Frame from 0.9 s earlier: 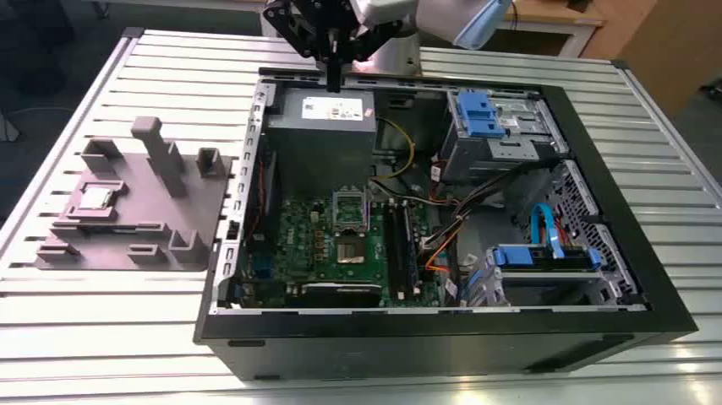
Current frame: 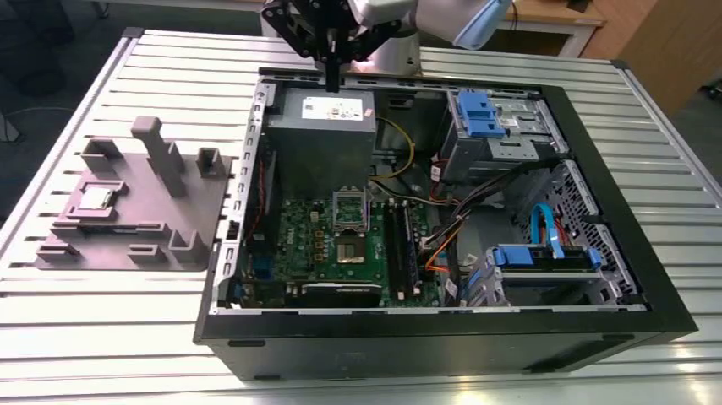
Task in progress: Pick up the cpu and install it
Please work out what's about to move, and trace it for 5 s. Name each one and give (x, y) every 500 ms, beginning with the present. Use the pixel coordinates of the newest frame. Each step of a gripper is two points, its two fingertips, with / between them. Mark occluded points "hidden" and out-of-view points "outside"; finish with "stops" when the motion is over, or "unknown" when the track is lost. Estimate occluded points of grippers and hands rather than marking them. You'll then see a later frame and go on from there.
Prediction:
gripper: (334, 91)/(334, 91) (332, 91)/(332, 91) (328, 91)/(328, 91) (325, 91)/(325, 91) (323, 91)/(323, 91) (320, 91)/(320, 91) (318, 91)/(317, 91) (315, 91)/(315, 91) stops

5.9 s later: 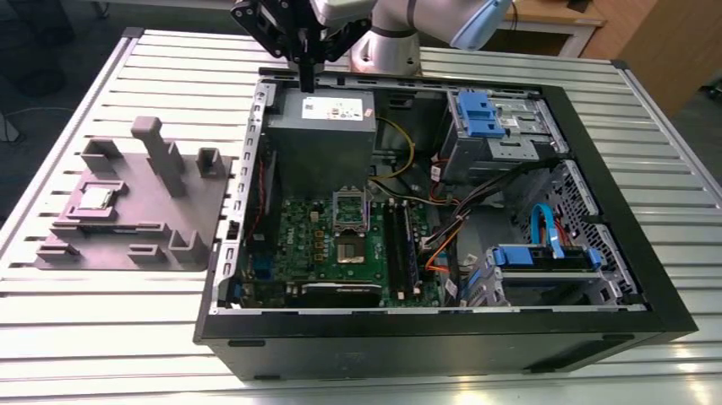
gripper: (310, 91)/(310, 91) (310, 92)/(309, 92) (309, 92)/(308, 92) (308, 92)/(308, 92) (306, 92)/(305, 92) (305, 92)/(304, 92) (304, 92)/(303, 92) (301, 92)/(300, 92) (299, 92)/(299, 92) stops

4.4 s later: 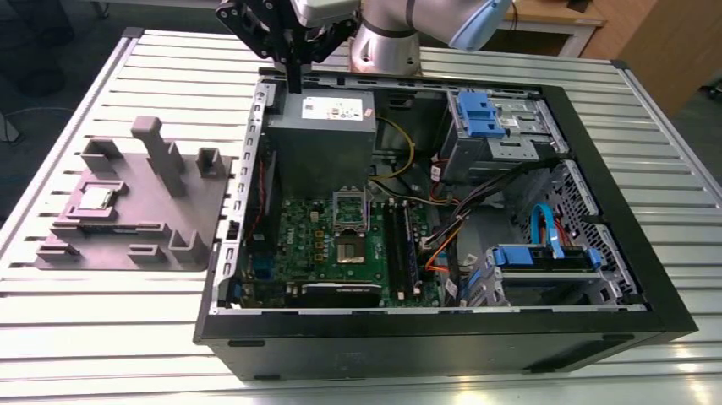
gripper: (298, 92)/(298, 92) (294, 93)/(294, 93) (293, 93)/(293, 93) (292, 93)/(292, 93) (291, 93)/(291, 93) (290, 93)/(290, 93) (289, 93)/(289, 93) (288, 94)/(288, 94) (286, 94)/(286, 94) stops

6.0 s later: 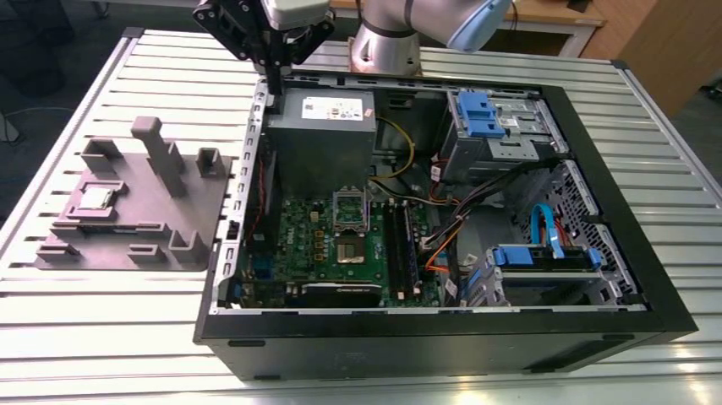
gripper: (280, 94)/(279, 94) (278, 95)/(278, 95) (277, 95)/(277, 95) (276, 95)/(276, 95) (275, 95)/(275, 95) (271, 96)/(271, 96) (271, 96)/(270, 96) (268, 96)/(268, 96) stops

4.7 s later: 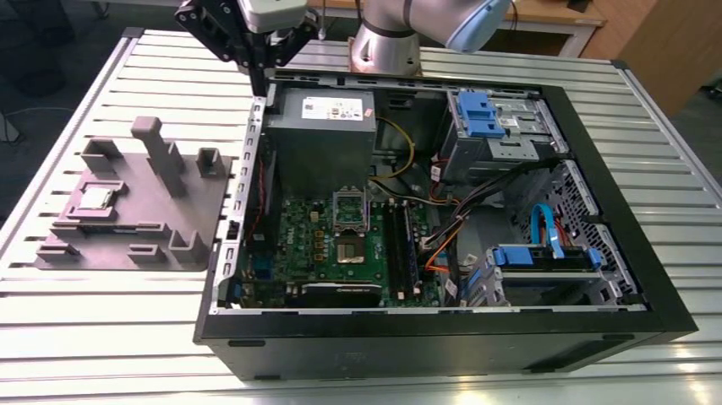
gripper: (265, 96)/(264, 96) (263, 96)/(263, 96) (262, 96)/(261, 96) (260, 96)/(259, 96) (255, 96)/(255, 96) (248, 97)/(248, 97) (240, 95)/(240, 95) (226, 95)/(226, 95) (217, 95)/(217, 95) (212, 96)/(212, 96) (206, 96)/(206, 96)

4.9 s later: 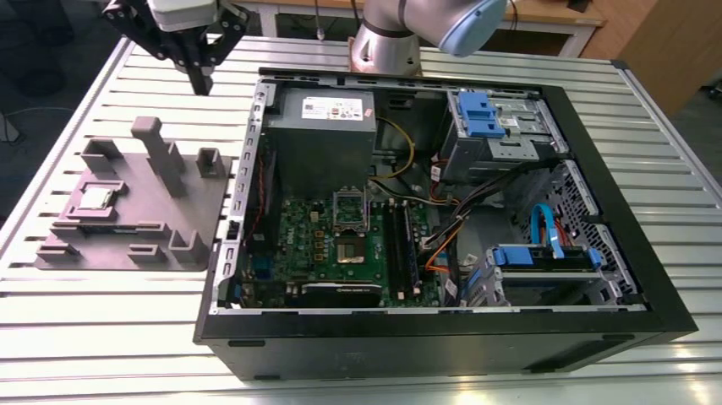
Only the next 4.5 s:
gripper: (207, 96)/(207, 96) (197, 96)/(197, 96) (188, 96)/(188, 96) (177, 97)/(177, 97) (168, 97)/(168, 97) (160, 97)/(160, 97) (152, 98)/(152, 98) (143, 98)/(143, 98) (134, 98)/(134, 98) (117, 99)/(117, 99)

